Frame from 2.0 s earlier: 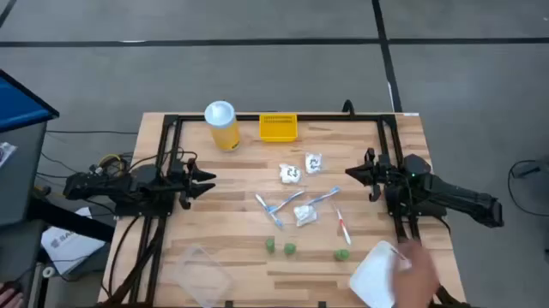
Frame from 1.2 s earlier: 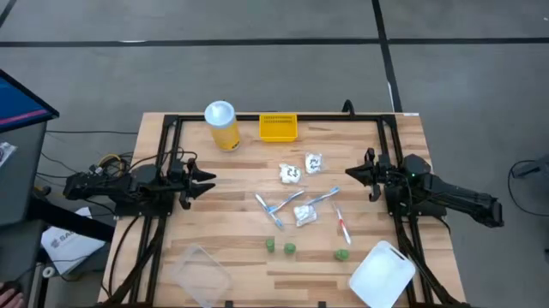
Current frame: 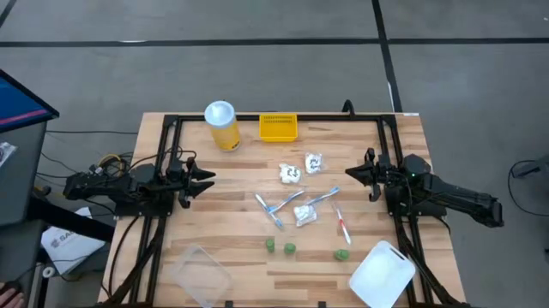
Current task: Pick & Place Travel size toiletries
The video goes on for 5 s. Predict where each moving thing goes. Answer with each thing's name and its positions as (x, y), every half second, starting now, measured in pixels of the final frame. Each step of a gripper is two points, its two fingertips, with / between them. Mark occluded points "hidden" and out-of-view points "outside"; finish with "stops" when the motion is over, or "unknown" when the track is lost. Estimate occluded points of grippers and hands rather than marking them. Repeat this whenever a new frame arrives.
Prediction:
small green bottle: (341, 255) (341, 255) (341, 255) (341, 255) (341, 255) hidden hidden hidden hidden (321, 204) hidden
robot's right gripper: (345, 171)/(345, 171) (353, 161)/(353, 161) (359, 127)/(360, 127) (350, 190)/(354, 179) (342, 246)/(344, 231) (344, 257)/(346, 242) (343, 260)/(345, 245) (343, 258)/(344, 247) (342, 254)/(343, 249) (330, 222)/(331, 217) (298, 132)/(300, 129)

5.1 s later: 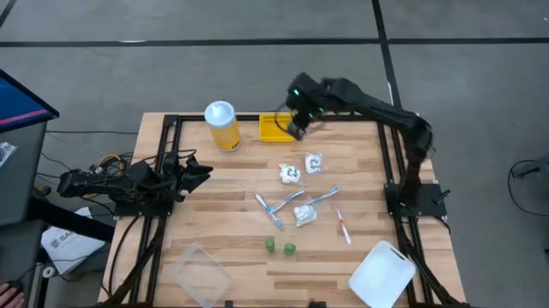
robot's right gripper: (294, 122)/(296, 119) (283, 120)/(285, 118) (283, 120)/(285, 117) (286, 117)/(288, 115) (285, 118)/(288, 115) (285, 122)/(288, 118) (281, 121)/(288, 113) (298, 117)/(305, 108) (300, 205)/(301, 190) (293, 235)/(290, 220) (289, 250)/(286, 235)

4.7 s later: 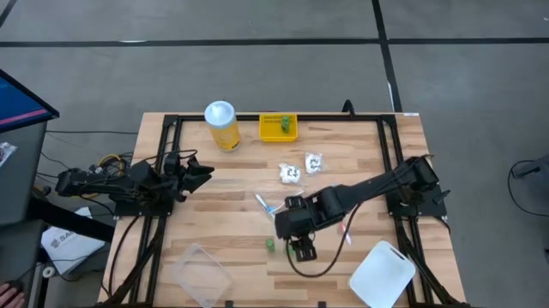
small green bottle: (290, 249) hidden hidden hidden hidden hidden hidden hidden (281, 160) (283, 126) (286, 123)
robot's right gripper: (290, 244)/(287, 228) (292, 251)/(289, 237) (291, 254)/(287, 240) (288, 252)/(285, 240) (288, 252)/(286, 241) (291, 251)/(288, 241) (290, 250)/(289, 244) (287, 218)/(287, 213) (281, 152)/(282, 147) (291, 120)/(293, 116) (290, 121)/(293, 118)

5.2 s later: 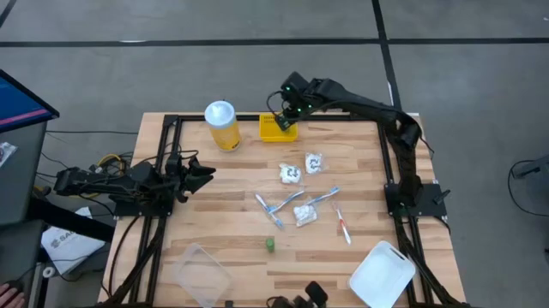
small green bottle: (283, 123) hidden hidden hidden hidden hidden hidden hidden hidden (271, 127) (271, 127)
robot's right gripper: (286, 118)/(290, 115) (273, 114)/(276, 111) (273, 123)/(275, 119) (269, 125)/(271, 121) (270, 126)/(272, 122) (270, 126)/(272, 122) (270, 127)/(273, 121) (266, 120)/(271, 110) (265, 144)/(266, 133) (271, 219)/(269, 204) (273, 244)/(270, 229)

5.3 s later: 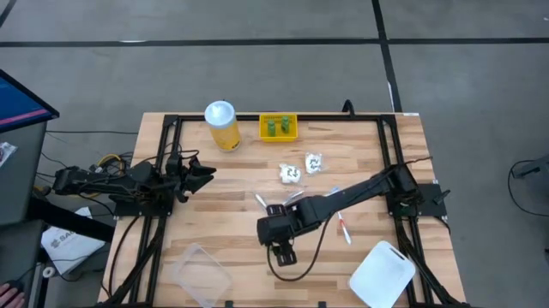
robot's right gripper: (271, 249)/(269, 235) (268, 248)/(265, 234) (267, 249)/(264, 236) (268, 247)/(266, 236) (269, 244)/(268, 239) (264, 235)/(263, 230) (257, 178)/(258, 174) (271, 128)/(274, 125) (282, 117)/(287, 115) (284, 115)/(288, 114) (280, 119)/(284, 116)

